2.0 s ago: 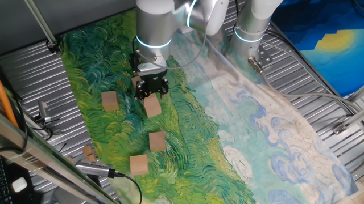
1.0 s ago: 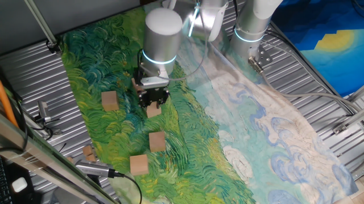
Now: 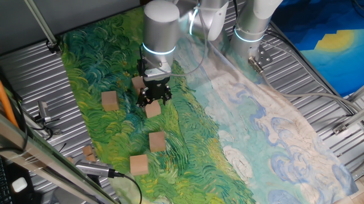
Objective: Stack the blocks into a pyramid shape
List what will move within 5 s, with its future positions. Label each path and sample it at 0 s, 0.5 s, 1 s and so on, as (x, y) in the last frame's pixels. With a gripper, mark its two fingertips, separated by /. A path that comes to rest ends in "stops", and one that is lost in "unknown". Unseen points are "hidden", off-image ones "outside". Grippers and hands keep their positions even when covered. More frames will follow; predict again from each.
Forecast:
gripper: (163, 105)/(145, 110) (167, 103)/(145, 109) (164, 105)/(147, 110) (167, 102)/(145, 109) (167, 103)/(145, 110) (168, 103)/(146, 110) (168, 103)/(147, 110) (166, 102)/(144, 108) (170, 96)/(147, 101) (157, 102)/(142, 103) (149, 103)/(149, 103)

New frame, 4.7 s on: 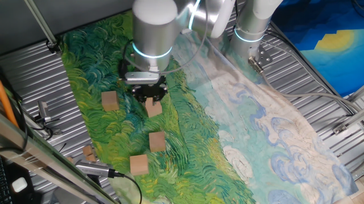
gripper: (154, 103)/(143, 104) (149, 103)/(149, 103) (149, 103)/(149, 103) (148, 103)/(148, 103) (148, 103)/(148, 103) (149, 115)/(149, 115) (153, 140)/(153, 140) (154, 143)/(152, 143) (161, 143)/(148, 144) (170, 140)/(145, 142) (170, 141)/(145, 143)

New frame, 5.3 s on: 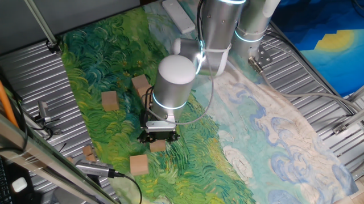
wooden cube block: (157, 141) (157, 141) (157, 142) (156, 133) (155, 119) (154, 105) (155, 95) (157, 90) stops
gripper: (170, 142)/(145, 144) (168, 144)/(147, 143) (164, 144)/(150, 144) (162, 137)/(147, 137) (161, 122)/(146, 123) (160, 104)/(146, 108) (162, 91)/(148, 95) stops

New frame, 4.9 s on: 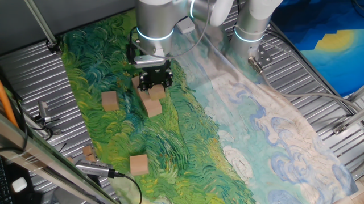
wooden cube block: (156, 90) (156, 91) (154, 82) (148, 80) (143, 80) (143, 81) stops
gripper: (164, 91)/(149, 93) (163, 91)/(149, 93) (160, 79)/(147, 82) (153, 80)/(140, 84) (149, 78)/(136, 82) (149, 80)/(136, 84) (149, 81)/(136, 84) stops

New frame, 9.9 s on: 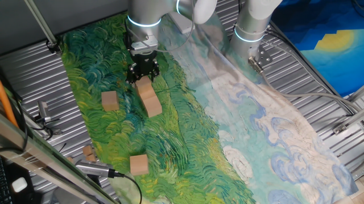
gripper: (152, 82)/(137, 86) (153, 81)/(136, 85) (155, 77)/(137, 82) (159, 70)/(140, 74) (160, 79)/(145, 80) (159, 93)/(158, 93) stops

